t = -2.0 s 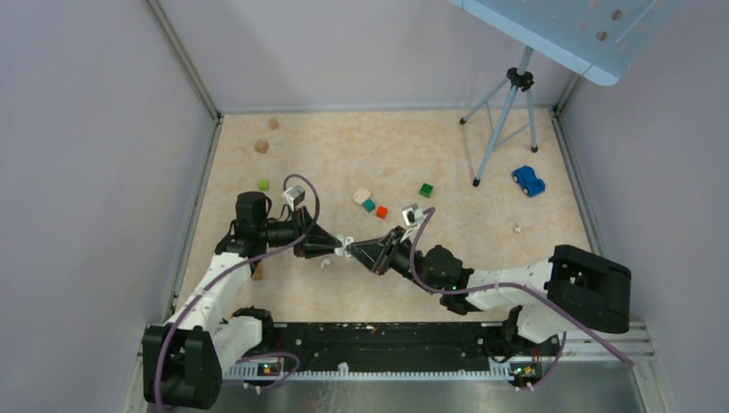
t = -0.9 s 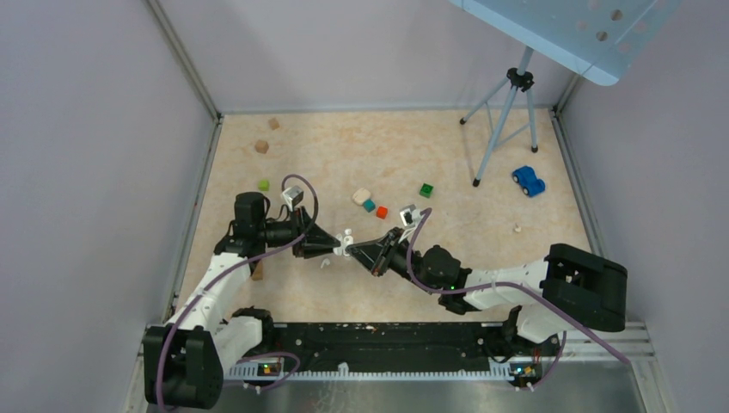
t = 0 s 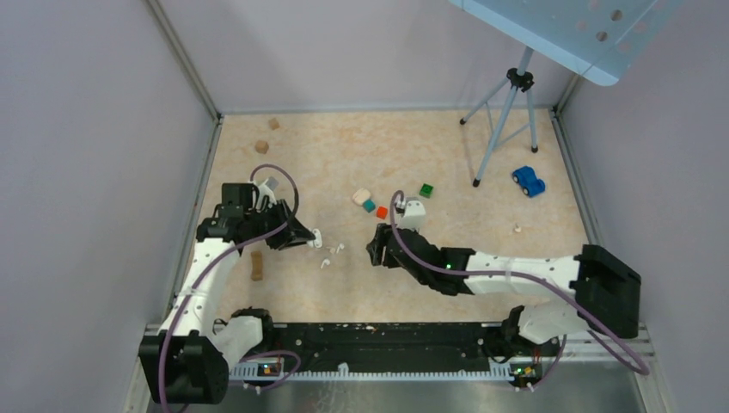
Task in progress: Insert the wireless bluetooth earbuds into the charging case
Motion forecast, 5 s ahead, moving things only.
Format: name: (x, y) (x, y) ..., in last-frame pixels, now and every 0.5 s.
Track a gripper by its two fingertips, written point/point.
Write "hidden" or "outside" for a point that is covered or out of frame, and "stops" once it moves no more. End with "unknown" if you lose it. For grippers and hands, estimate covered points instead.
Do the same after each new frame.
robot's right gripper: (369, 245)/(387, 243) (347, 243)/(359, 242) (340, 244)/(349, 244) (345, 243)/(349, 243) (375, 252)/(386, 251) (381, 250)/(391, 252) (380, 256)/(387, 258) (373, 253)/(373, 253) (369, 250)/(376, 249) (380, 254)/(388, 253) (379, 252)/(391, 250)

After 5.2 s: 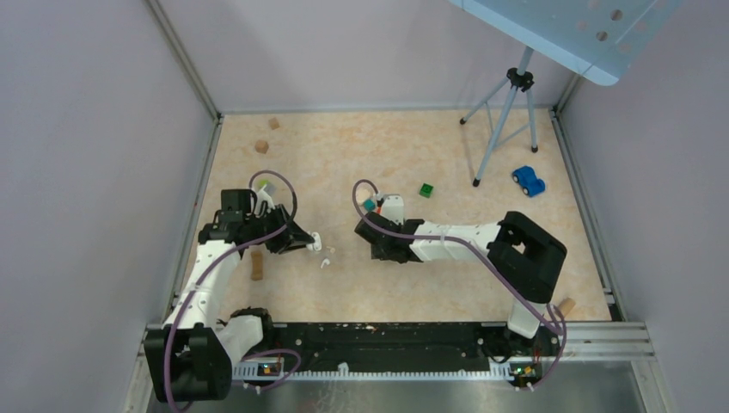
white charging case: (314, 242) (318, 243) (318, 243) (318, 243) (319, 246) (323, 250) (338, 256) (344, 252) (345, 245) stops
robot's left gripper: (309, 243)/(312, 240) (312, 244)/(315, 241) (312, 244)/(315, 241) (312, 244)/(315, 241) (312, 245)/(316, 242) (314, 246)/(318, 243) (335, 258)/(337, 255) (339, 252)/(342, 249) (340, 239)/(342, 236) stops
robot's right gripper: (379, 249)/(391, 248) (378, 247)/(386, 247) (370, 246)/(378, 246) (371, 248)/(381, 248) (370, 247)/(377, 246) (372, 246)/(376, 246) (375, 240)/(379, 240) (362, 232)/(365, 231) (350, 232)/(352, 230) (349, 227)/(352, 226) (349, 225)/(352, 223)

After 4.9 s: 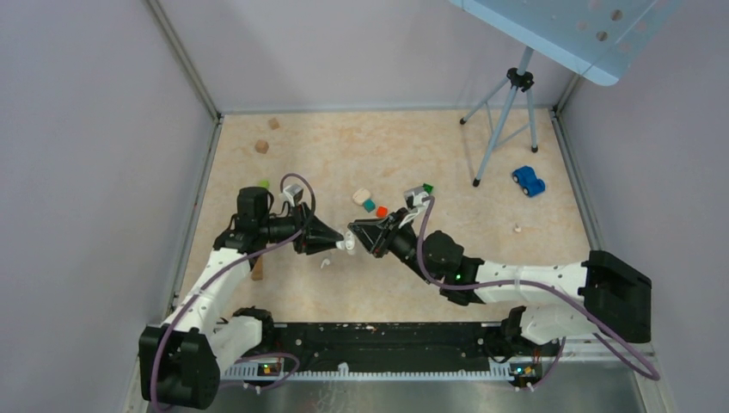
robot's right gripper: (351, 223)/(353, 221) (349, 230)/(352, 229) (350, 235)/(353, 233) (348, 236)/(350, 235) (347, 238)/(350, 237) (348, 238)/(350, 236) (347, 241)/(350, 239) (338, 246)/(350, 240) (345, 241)/(360, 233) (357, 249)/(357, 249) (345, 250)/(345, 250)

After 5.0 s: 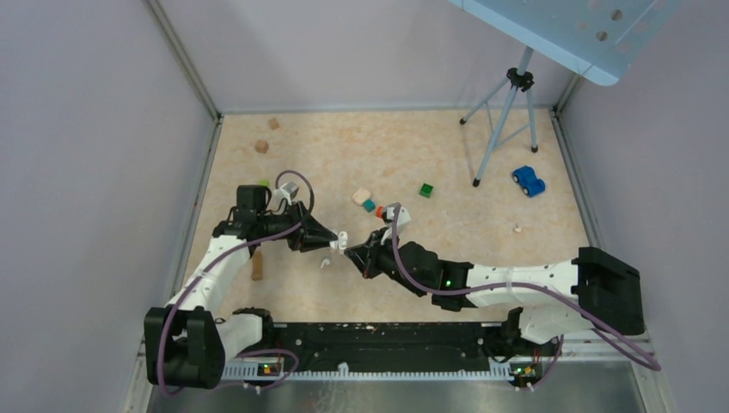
white charging case: (339, 242) (339, 242) (339, 242) (339, 243) (339, 243) (295, 227) (285, 219) (285, 219) (285, 220) (288, 223) (291, 223)
white earbud: (343, 237) (343, 237) (343, 237) (342, 237) (342, 237) (296, 222) (286, 216) (286, 216) (286, 216) (290, 218) (292, 219)
robot's left gripper: (334, 241)/(336, 237) (334, 241)/(336, 237) (334, 241)/(336, 237) (334, 241)/(336, 237) (333, 241)/(335, 237) (287, 226)/(291, 222) (278, 221)/(282, 216) (278, 221)/(283, 217) (279, 221)/(283, 217) (283, 224)/(288, 220) (285, 225)/(289, 221)
robot's right gripper: (345, 250)/(345, 250) (345, 248)/(345, 248) (346, 244)/(346, 244) (347, 243)/(347, 243) (348, 241)/(349, 241) (357, 245)/(365, 244) (328, 259)/(338, 256) (326, 263)/(331, 261) (322, 260)/(325, 260) (330, 260)/(330, 260) (337, 259)/(342, 258)

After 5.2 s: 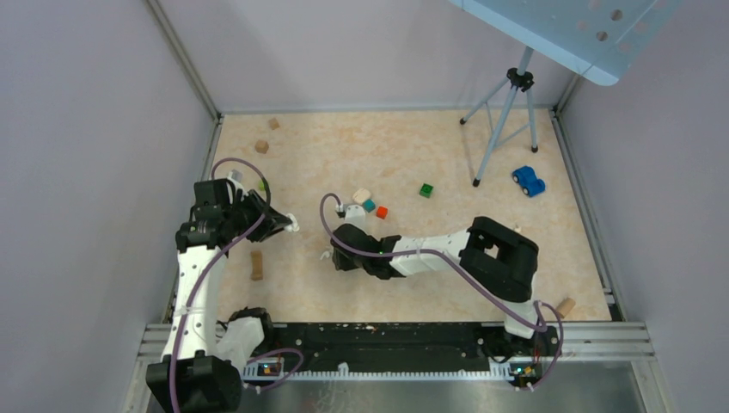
white charging case: (292, 224) (290, 224) (290, 224) (290, 224) (301, 229) (333, 243) (355, 246) stops
white earbud: (293, 219) (292, 219) (292, 219) (292, 219) (302, 225) (336, 239) (358, 242) stops
white earbud: (325, 254) hidden hidden hidden hidden (372, 235) (364, 218) (358, 226) (359, 232) (358, 233) (356, 241)
robot's left gripper: (285, 225)/(289, 221) (284, 225)/(289, 221) (284, 225)/(289, 221) (284, 225)/(289, 221) (285, 227)/(290, 222) (338, 251)/(341, 248) (350, 244)/(352, 241) stops
robot's right gripper: (334, 258)/(339, 257) (320, 256)/(328, 255) (313, 252)/(321, 250) (316, 251)/(319, 250) (335, 253)/(337, 252) (375, 225)/(377, 225) (365, 210)/(367, 209) (357, 223)/(358, 222) (363, 227)/(364, 226) stops

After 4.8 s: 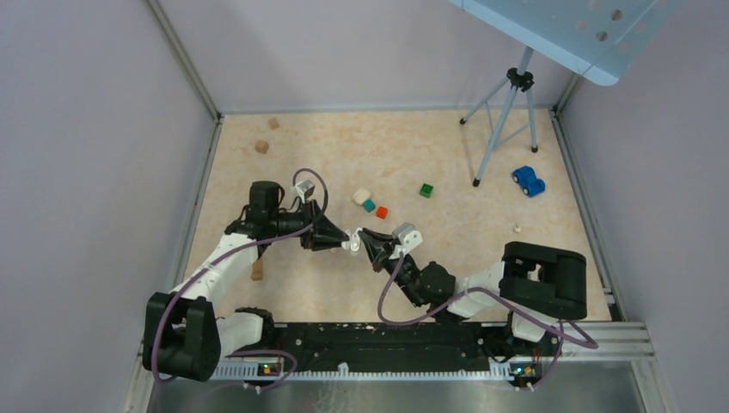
white charging case: (352, 242) (352, 245) (343, 251) (343, 248) (344, 246) (346, 240) (346, 236) (346, 236) (346, 237) (359, 249) (380, 255)
white earbud: (354, 238) (355, 241) (346, 247) (347, 243) (347, 243) (349, 237) (350, 232) (350, 232) (350, 232) (362, 245) (383, 252)
white earbud: (358, 234) (354, 249) (345, 255) (345, 252) (346, 251) (348, 245) (349, 240) (349, 240) (349, 242) (360, 254) (380, 259)
robot's left gripper: (347, 241)/(348, 237) (346, 243)/(348, 240) (337, 248)/(340, 245) (338, 250)/(342, 248) (340, 244)/(343, 242) (341, 239)/(345, 238) (341, 233)/(345, 231) (341, 234)/(345, 232) (341, 235)/(345, 233) (349, 248)/(353, 246) (377, 253)/(381, 252)
robot's right gripper: (361, 229)/(362, 228) (364, 231)/(364, 230) (388, 231)/(389, 231) (418, 249)/(418, 249) (418, 249)/(425, 251) (422, 261)/(430, 265) (415, 254)/(421, 259) (409, 248)/(414, 253) (407, 247)/(410, 249) (415, 247)/(418, 248) (420, 240)/(422, 241)

